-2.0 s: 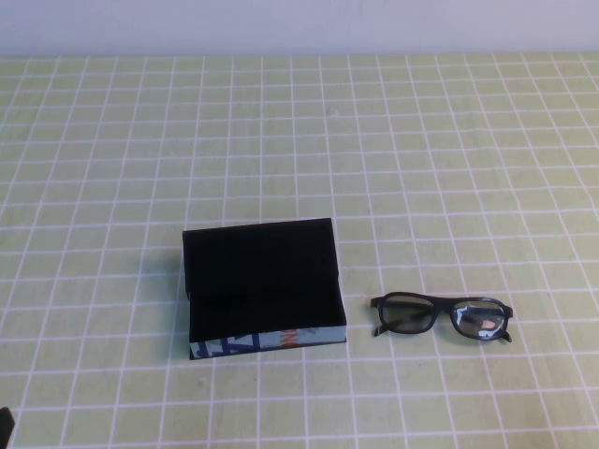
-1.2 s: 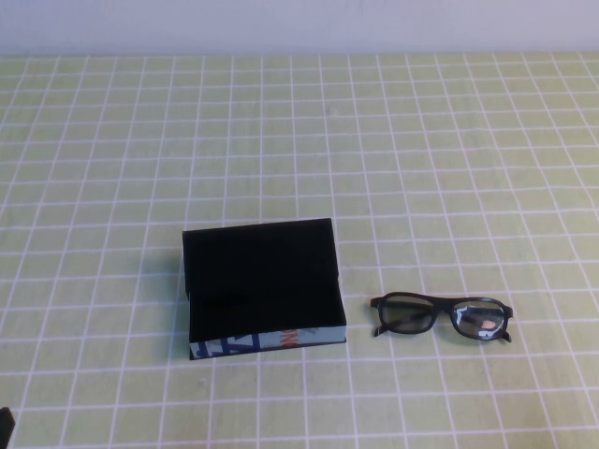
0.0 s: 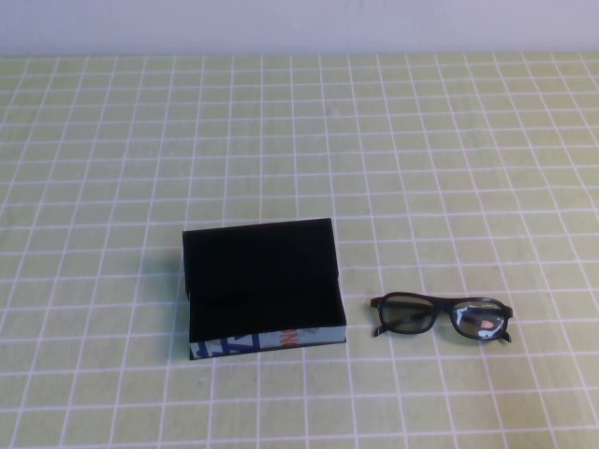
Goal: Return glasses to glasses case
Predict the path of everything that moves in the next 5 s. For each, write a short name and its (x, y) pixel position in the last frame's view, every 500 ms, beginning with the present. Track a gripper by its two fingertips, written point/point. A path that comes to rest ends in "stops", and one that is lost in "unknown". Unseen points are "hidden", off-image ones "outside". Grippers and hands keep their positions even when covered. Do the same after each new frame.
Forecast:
black-framed glasses: (442, 315) (442, 315) (442, 315) (442, 315) (442, 315) (442, 315) (442, 315) (416, 290) (384, 258) (277, 265) (269, 297)
robot's right gripper: outside outside outside outside (552, 203)/(552, 203) (450, 269)/(461, 247) (438, 317)/(449, 285) (445, 317)/(446, 312) (397, 266)/(398, 262) (278, 271)/(278, 266) (270, 295)/(270, 290)

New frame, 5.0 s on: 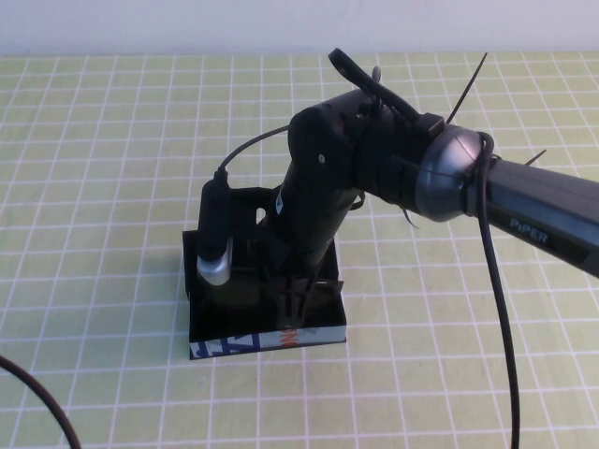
black-framed glasses: (269, 297) (266, 307) (266, 307) (266, 308) (267, 309) (267, 311) stops
robot's left gripper: outside outside (8, 394)/(8, 394) (21, 395)/(21, 395) (21, 397)/(21, 397) (21, 399)/(21, 399) (21, 401)/(21, 401) (21, 403)/(21, 403) (21, 403)/(21, 403) (21, 407)/(21, 407) (29, 407)/(29, 407)
robot's right gripper: (270, 295)/(270, 290) (267, 300)/(268, 284) (264, 264)/(266, 254) (257, 304)/(258, 293) (263, 313)/(265, 302) (269, 312)/(269, 310) (267, 322)/(267, 320) (255, 299)/(256, 289) (235, 276)/(236, 272) (187, 298)/(188, 297) (176, 246)/(176, 244)

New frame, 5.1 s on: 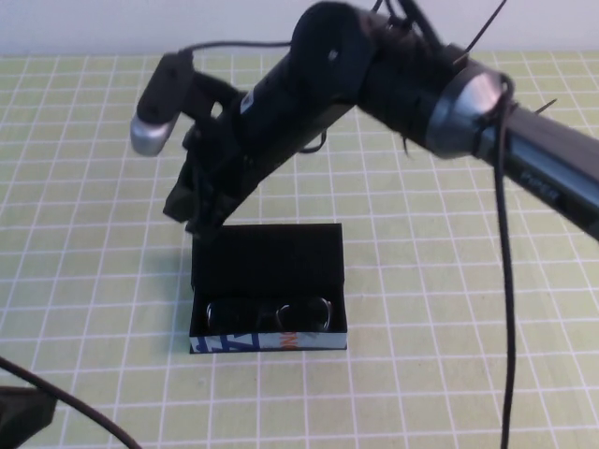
black glasses case with printed side: (268, 287) (268, 287) (268, 287) (268, 287) (269, 289) (268, 301) (266, 312) (266, 319) stops
robot's left gripper: (43, 407)/(43, 407) (130, 382)/(130, 382) (233, 356)/(233, 356) (231, 359)/(231, 359) (231, 355)/(231, 355) (233, 361)/(233, 361) (203, 405)/(203, 405) (70, 305)/(70, 305) outside outside (9, 398)/(9, 398)
robot's right gripper: (175, 213)/(176, 211) (294, 135)/(294, 135) (305, 181)/(305, 181) (306, 210)/(306, 210) (280, 223)/(280, 223) (240, 255)/(240, 255) (266, 293)/(266, 293) (266, 297)/(266, 297) (265, 255)/(265, 255) (390, 62)/(390, 62) (577, 123)/(577, 123)

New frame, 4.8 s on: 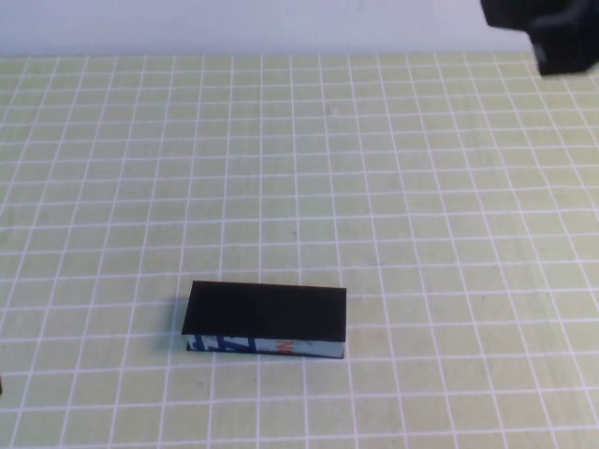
robot's left gripper: outside (25, 388)/(25, 388) (79, 409)/(79, 409) (80, 410)/(80, 410) (74, 407)/(74, 407) (8, 323)/(8, 323) (15, 394)/(15, 394) (20, 424)/(20, 424) stops
robot's right gripper: (501, 5)/(501, 5) outside outside outside outside outside outside outside outside outside outside

